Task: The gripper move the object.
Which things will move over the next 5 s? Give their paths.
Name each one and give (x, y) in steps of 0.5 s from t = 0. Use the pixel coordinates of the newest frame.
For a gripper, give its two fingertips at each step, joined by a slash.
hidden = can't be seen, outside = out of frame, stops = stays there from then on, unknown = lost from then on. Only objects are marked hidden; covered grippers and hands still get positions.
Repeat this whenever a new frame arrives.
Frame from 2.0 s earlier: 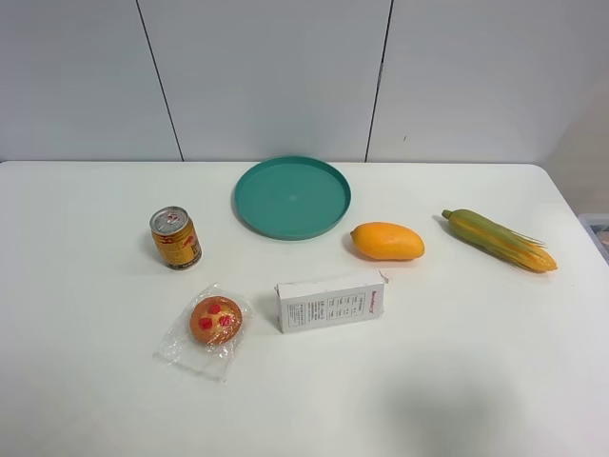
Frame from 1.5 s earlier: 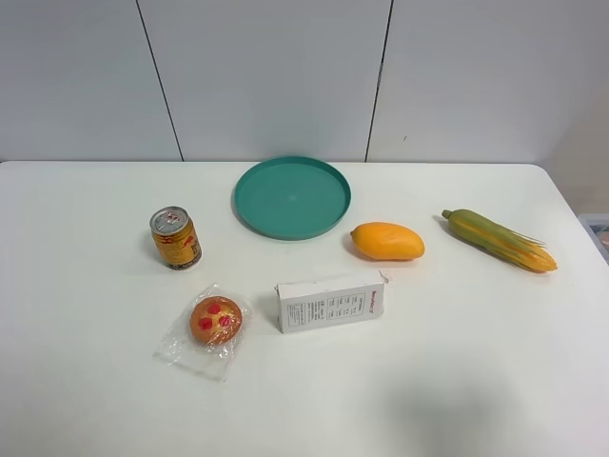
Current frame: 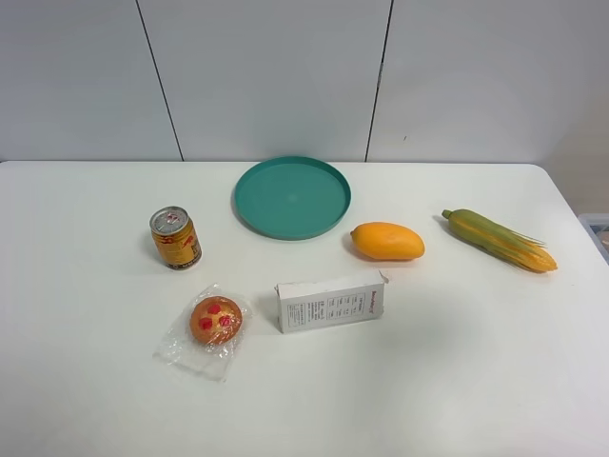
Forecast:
black robot gripper: outside outside outside (532, 230)/(539, 206) (517, 222)/(523, 199) (512, 214)/(518, 199) (488, 240)/(494, 226) (483, 257)/(488, 241) (490, 239)/(494, 223) (490, 225)/(494, 209) (491, 225)/(495, 208)

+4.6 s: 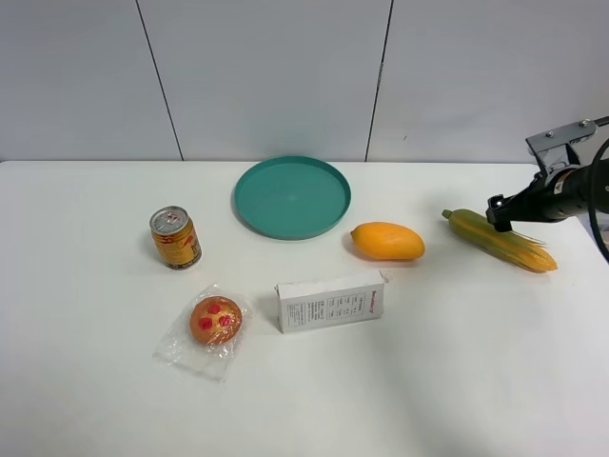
black robot gripper: (489, 222)/(494, 205) (491, 227)/(496, 210) (488, 239)/(492, 221) (487, 259)/(491, 241) (482, 266)/(487, 249) (476, 267)/(482, 251) (470, 268)/(476, 253) (466, 261)/(471, 246) (463, 258)/(470, 242) (469, 246)/(483, 225) (469, 237)/(500, 213)

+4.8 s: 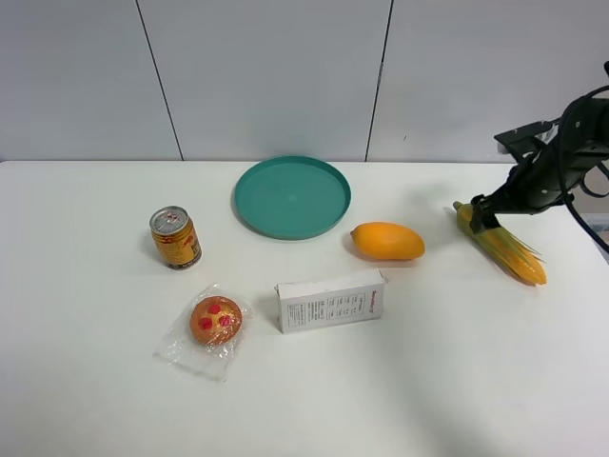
yellow corn cob with green husk: (500, 244) (500, 244) (498, 244) (496, 249) (477, 229) (447, 192) (419, 159) (375, 148) (319, 144) (299, 166) (291, 187)
black robot gripper: (474, 232)/(497, 208) (464, 243)/(504, 217) (459, 250)/(508, 223) (467, 253)/(506, 231) (453, 234)/(485, 213) (423, 201)/(457, 179) (394, 172)/(431, 149) (351, 161)/(387, 141) (300, 155)/(331, 136) (283, 176)/(311, 159) (277, 196)/(303, 180)

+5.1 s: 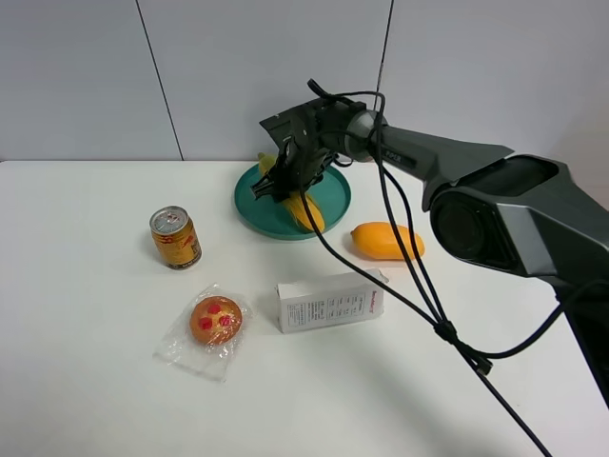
black robot gripper: (277, 201)/(304, 185) (276, 202)/(304, 186) (280, 183)/(319, 164) (284, 164)/(333, 142) (291, 145)/(351, 120) (360, 141)/(427, 114) (489, 153)/(565, 124) outside outside outside outside

